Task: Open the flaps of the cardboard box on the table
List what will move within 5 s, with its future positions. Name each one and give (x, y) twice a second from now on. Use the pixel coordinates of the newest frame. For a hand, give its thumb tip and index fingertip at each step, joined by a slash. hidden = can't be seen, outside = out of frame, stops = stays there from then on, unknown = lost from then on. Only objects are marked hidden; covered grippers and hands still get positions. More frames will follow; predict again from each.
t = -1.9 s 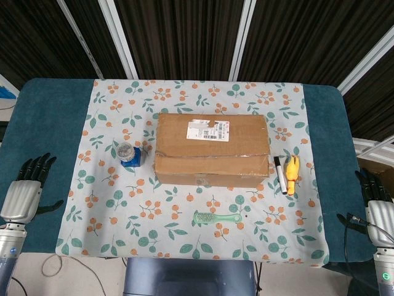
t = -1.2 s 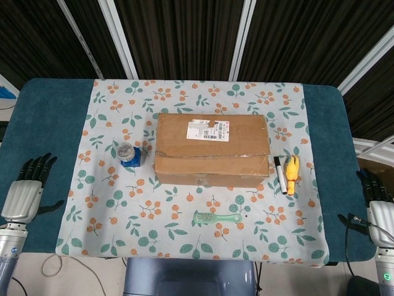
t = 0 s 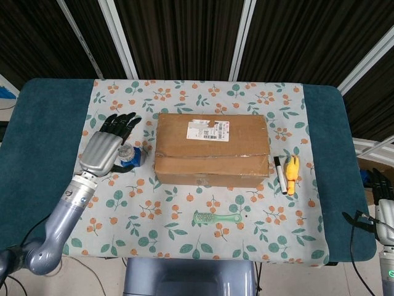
brown cardboard box: (212, 150) (212, 150) (212, 150) (212, 150) (213, 143) (213, 136) (212, 150) stops
left robot hand: (134, 166)/(141, 118) (153, 162)/(163, 117) (167, 156)/(180, 113) (172, 139)/(187, 98) (176, 107)/(190, 67) (188, 91)/(205, 51) (178, 102)/(192, 62) (124, 132)/(128, 89) (82, 171)/(77, 125) (72, 188)/(63, 145) (72, 186)/(61, 143)
right robot hand: (342, 213)/(367, 171) (343, 212)/(368, 170) (343, 212)/(369, 170) (343, 212)/(369, 170) (342, 213)/(368, 171) (343, 213)/(369, 172) (344, 214)/(372, 173) (346, 213)/(373, 172) (345, 209)/(370, 167) (338, 182)/(358, 139) (310, 136)/(306, 103)

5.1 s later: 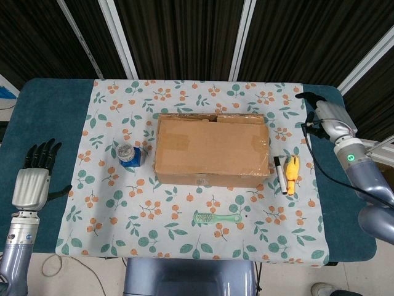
right robot hand: (305, 126)/(295, 96) (280, 118)/(270, 99) (262, 120)/(250, 102) (258, 123)/(247, 107) (256, 123)/(246, 108) (252, 129)/(241, 116) (246, 129)/(233, 115) (243, 129)/(230, 116) (240, 136)/(224, 123) (238, 147)/(222, 132) (240, 166)/(223, 152)

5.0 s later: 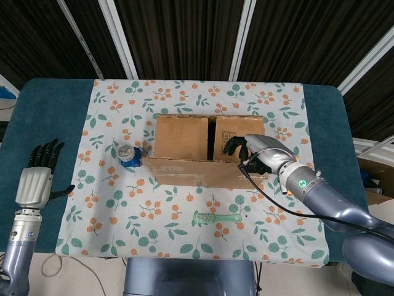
brown cardboard box: (209, 152) (211, 173) (210, 162) stops
left robot hand: (75, 186)/(64, 143) (75, 186)/(65, 143) (76, 186)/(66, 144) (76, 187)/(68, 145) (81, 184)/(78, 144) (107, 160)/(120, 131) (155, 149)/(178, 134) (196, 154)/(218, 149) (204, 158)/(225, 156) (203, 161)/(223, 158) (203, 162)/(222, 160)
right robot hand: (240, 166)/(223, 152) (246, 188)/(230, 173) (259, 168)/(249, 141) (322, 171)/(333, 123) (351, 194)/(370, 152) (350, 195)/(370, 155) stops

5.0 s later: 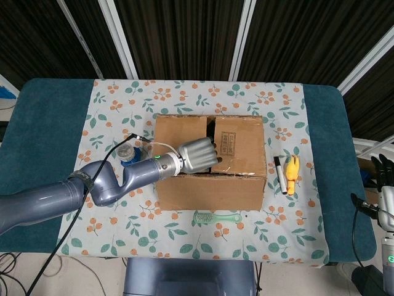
brown cardboard box: (209, 162) (209, 161) (209, 160) (209, 160) (201, 158) (198, 160) stops
left robot hand: (203, 162)/(222, 160) (202, 152)/(221, 149) (192, 146)/(211, 141) (171, 147)/(190, 139) (123, 146)/(142, 132) (92, 154)/(112, 139) (83, 168)/(96, 138) (69, 185)/(64, 149) (70, 183)/(61, 147) stops
right robot hand: (351, 194)/(372, 157) (350, 194)/(370, 157) (348, 194)/(368, 158) (348, 194)/(367, 158) (347, 195)/(365, 158) (345, 195)/(363, 158) (347, 189)/(362, 152) (338, 169)/(342, 134) (283, 142)/(263, 116) (222, 147)/(203, 133) (210, 153)/(192, 143)

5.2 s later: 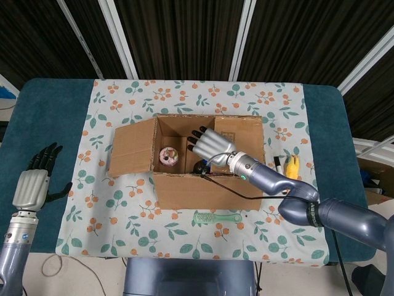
brown cardboard box: (198, 160) (198, 160) (198, 160) (198, 160) (201, 157) (208, 156) (212, 154) (213, 152) (214, 151) (218, 148) (224, 146)
right robot hand: (206, 155)/(188, 147) (215, 154)/(198, 147) (220, 152)/(205, 149) (227, 146)/(211, 142) (239, 136)/(222, 130) (250, 129)/(235, 120) (258, 125)/(244, 113) (263, 122)/(249, 109) (270, 118)/(257, 105) (282, 114)/(270, 102) (296, 111)/(284, 99)

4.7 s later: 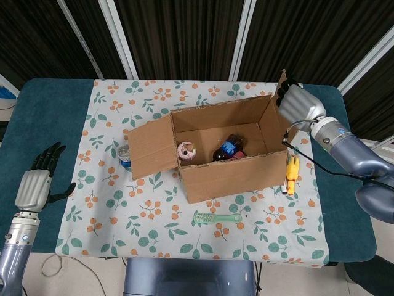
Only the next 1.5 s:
right robot hand: (288, 113)/(276, 102) (302, 110)/(291, 96) (318, 111)/(308, 94) (337, 136)/(331, 103)

